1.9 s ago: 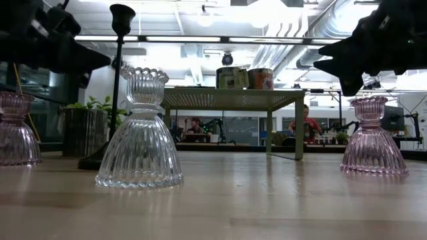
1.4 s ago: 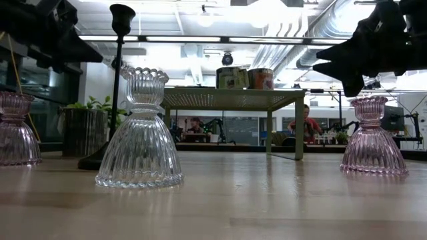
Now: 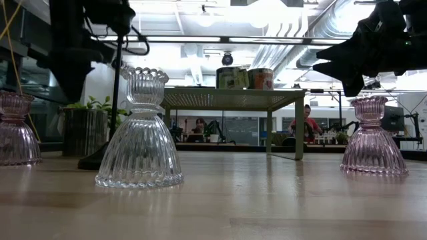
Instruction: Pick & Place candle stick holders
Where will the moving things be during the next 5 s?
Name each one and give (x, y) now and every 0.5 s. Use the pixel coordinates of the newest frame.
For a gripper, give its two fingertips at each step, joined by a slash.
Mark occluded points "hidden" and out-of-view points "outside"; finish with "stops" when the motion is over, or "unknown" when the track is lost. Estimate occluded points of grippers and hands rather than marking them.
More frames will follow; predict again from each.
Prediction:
ribbed metallic candle jar with tag: (85, 132) (85, 132) (86, 133) (90, 133) (94, 133) (95, 133) (95, 133) (98, 133) (104, 133) (106, 133) (108, 132)
robot's left gripper: (72, 102)/(77, 103) (95, 108)/(99, 107) (97, 122)/(94, 121) (113, 117)/(106, 117) (117, 110)/(112, 109) (120, 109)/(112, 108) (119, 119)/(110, 119) (115, 122)/(111, 122) (100, 121)/(101, 121) (100, 122)/(100, 122) (100, 114)/(100, 114)

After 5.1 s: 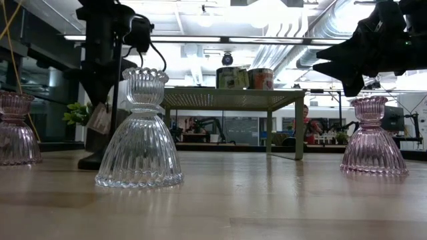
ribbed metallic candle jar with tag: (108, 131) (109, 130) (114, 122) (129, 73) (157, 65) (170, 66) (165, 71) (176, 73) (186, 75) (194, 77) (193, 78)
robot's left gripper: (99, 112)/(99, 112) (100, 110)/(100, 110) (105, 103)/(105, 103) (120, 56)/(120, 56) (151, 51)/(151, 51) (169, 56)/(169, 56) (174, 60)/(174, 60) (185, 68)/(185, 68) (199, 72)/(199, 72) (212, 70)/(212, 70) (206, 74)/(206, 74)

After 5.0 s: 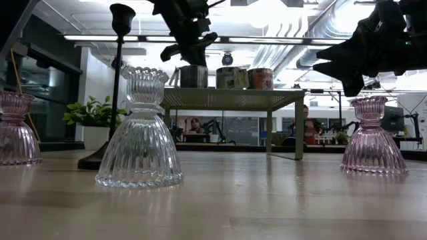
robot's left gripper: (206, 74)/(206, 74) (207, 73)/(207, 73) (206, 74)/(206, 74) (207, 74)/(204, 75) (209, 65)/(205, 67) (190, 43)/(187, 43) (168, 23)/(168, 19) (160, 26)/(162, 22) (120, 37)/(125, 35) (59, 40)/(64, 37) (5, 68)/(13, 68)

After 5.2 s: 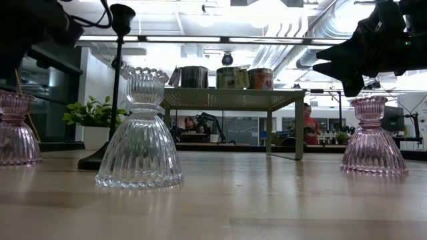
pink glass candlestick holder: (13, 129) (13, 129) (9, 129) (5, 128) (45, 107) (92, 71) (132, 61) (155, 65) (174, 71) (181, 74) (179, 75)
robot's left gripper: outside (0, 98)/(9, 98) outside/(5, 110) (1, 109)/(3, 109) (50, 87)/(51, 86) (89, 56)/(89, 55) (131, 46)/(132, 46) (158, 54)/(158, 54) (171, 62)/(172, 61) (177, 67)/(178, 66) (175, 69)/(177, 67)

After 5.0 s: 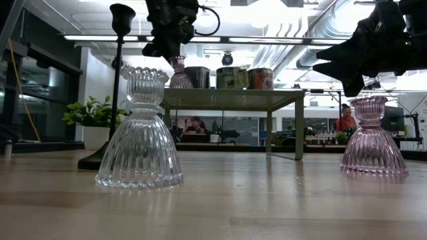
robot's left gripper: (175, 69)/(177, 67) (176, 69)/(179, 66) (178, 70)/(185, 64) (173, 60)/(179, 54) (162, 32)/(167, 26) outside outside outside (97, 1)/outside outside outside

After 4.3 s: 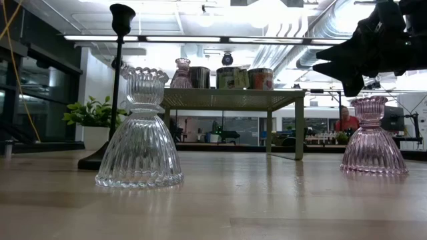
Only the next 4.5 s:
clear glass candlestick holder: (141, 129) (141, 129) (141, 129) (141, 129) (141, 129) (141, 129) (137, 129) (139, 124) (151, 114) (163, 104)
robot's left gripper: outside outside outside (185, 39)/(199, 7) (166, 24)/outside (164, 58)/(185, 40) (153, 84)/(175, 71) (145, 100)/(165, 91) (146, 96)/(150, 93) (151, 78)/(154, 76)
robot's right gripper: (315, 56)/(312, 66) (315, 56)/(312, 67) (315, 60)/(312, 70) (315, 60)/(312, 70) (315, 61)/(313, 70) (315, 70)/(313, 79) (316, 76)/(313, 84) stops

